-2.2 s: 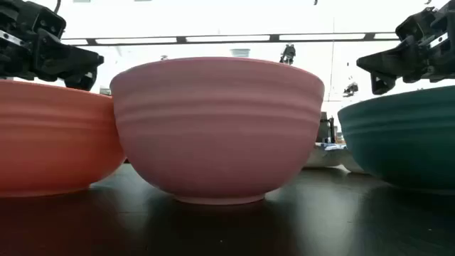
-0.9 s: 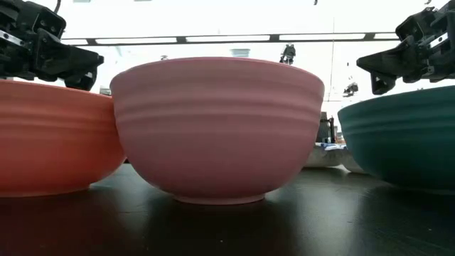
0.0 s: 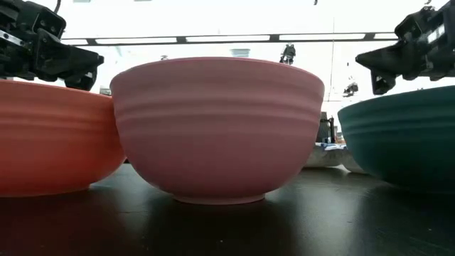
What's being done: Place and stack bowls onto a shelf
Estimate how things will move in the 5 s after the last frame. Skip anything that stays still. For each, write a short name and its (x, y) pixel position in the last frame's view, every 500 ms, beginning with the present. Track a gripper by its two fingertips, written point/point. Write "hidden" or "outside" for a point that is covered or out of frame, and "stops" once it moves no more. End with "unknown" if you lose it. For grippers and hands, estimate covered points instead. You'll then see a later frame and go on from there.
teal bowl: (416, 138) (416, 138) (416, 138) (416, 138) (416, 138) (416, 138) (416, 138) (416, 138) (416, 138) (410, 120) (327, 57)
left gripper: (104, 58)/(104, 61) (105, 32)/(106, 37) (106, 6)/(107, 12) (110, 12)/(112, 18) (112, 17)/(114, 22) (105, 1)/(107, 7) (110, 0)/(112, 6) stops
right gripper: (356, 56)/(355, 60) (357, 31)/(355, 35) (357, 5)/(354, 10) (314, 5)/(311, 9) (276, 21)/(276, 25) (281, 65)/(288, 67) (293, 61)/(302, 63) (305, 80)/(322, 80) (336, 112)/(355, 113) (349, 114)/(363, 115) (307, 52)/(313, 53)

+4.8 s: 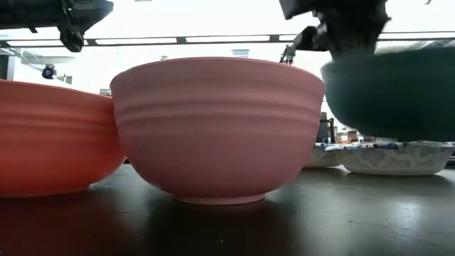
teal bowl: (402, 94) (215, 1) (211, 24) (205, 74) hidden hidden hidden hidden hidden hidden hidden
left gripper: (113, 4)/(113, 10) (112, 1)/(112, 6) (105, 0)/(107, 1) (102, 0)/(103, 0) (102, 0)/(103, 0) (102, 0)/(103, 0) (102, 0)/(103, 0) (111, 2)/(112, 4) (126, 5)/(126, 11) (139, 52)/(143, 52) (143, 99)/(152, 95)
right gripper: (346, 87)/(353, 88) (247, 0)/(252, 0) (237, 29)/(241, 32) (229, 79)/(233, 81) (230, 85)/(234, 87) (226, 85)/(237, 88) (227, 78)/(238, 82) (236, 52)/(242, 56) (250, 13)/(250, 18) (277, 8)/(278, 12) (300, 6)/(302, 12)

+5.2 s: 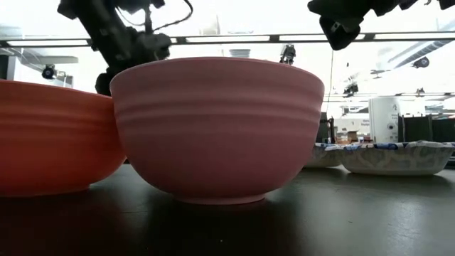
left gripper: (141, 115)/(153, 111) (148, 128)/(161, 123) (154, 142)/(169, 136) (161, 155)/(178, 148) (168, 151)/(173, 149) (165, 103)/(168, 101) (136, 58)/(139, 57) (101, 18)/(104, 16) (109, 40)/(112, 38) (118, 62)/(121, 60) (123, 80)/(126, 79)

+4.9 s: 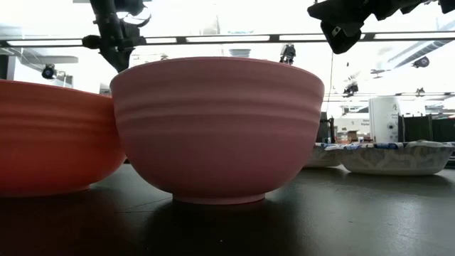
orange bowl: (44, 138) (44, 138) (44, 138) (44, 138) (44, 138) (44, 138) (44, 138) (44, 138) (44, 138) (99, 64) (160, 15)
left gripper: (124, 80)/(127, 78) (117, 83)/(120, 82) (110, 87)/(113, 85) (106, 89)/(110, 87) (100, 73)/(105, 70) (82, 52)/(88, 50) (74, 76)/(87, 73) (73, 118)/(100, 114) (86, 129)/(96, 127) (90, 55)/(94, 55) (121, 4)/(125, 3)
right gripper: (307, 9)/(309, 16) (307, 11)/(309, 18) (306, 13)/(309, 21) (306, 15)/(309, 22) (307, 17)/(309, 24) stops

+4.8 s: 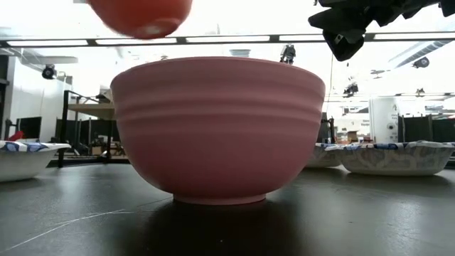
orange bowl: (141, 9) (188, 23) (197, 51) (197, 71) hidden hidden hidden hidden hidden hidden hidden
left gripper: (91, 0)/(94, 0) (166, 10)/(171, 7) (178, 44)/(183, 42) (181, 63)/(185, 61) (182, 76)/(188, 74) (184, 69)/(193, 68) (204, 52)/(209, 49) (206, 57)/(210, 54) (202, 68)/(208, 65) (199, 80)/(205, 77) (228, 62)/(232, 59)
right gripper: (308, 18)/(310, 25) (308, 18)/(310, 25) (308, 18)/(310, 25) (308, 18)/(310, 25) (308, 18)/(310, 25) (308, 20)/(310, 26) (309, 24)/(311, 30) (309, 28)/(312, 34) (310, 31)/(312, 37) stops

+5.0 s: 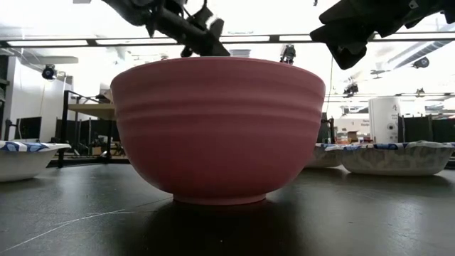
white paper bowl with blue rim: (13, 160) (13, 160) (13, 160) (13, 160) (13, 160) (13, 160) (13, 160) (13, 160) (27, 159) (66, 82) (136, 14)
left gripper: (228, 62)/(232, 59) (228, 80)/(232, 77) (226, 79)/(231, 76) (215, 48)/(218, 45) (146, 25)/(149, 21) (36, 54)/(42, 51) (0, 109)/(10, 105) (0, 161)/(5, 159) (6, 160)/(10, 156) (23, 53)/(28, 50) outside
right gripper: (310, 33)/(312, 40) (310, 33)/(312, 40) (310, 33)/(312, 40) (310, 31)/(312, 37) (309, 26)/(311, 31) (308, 22)/(310, 28) stops

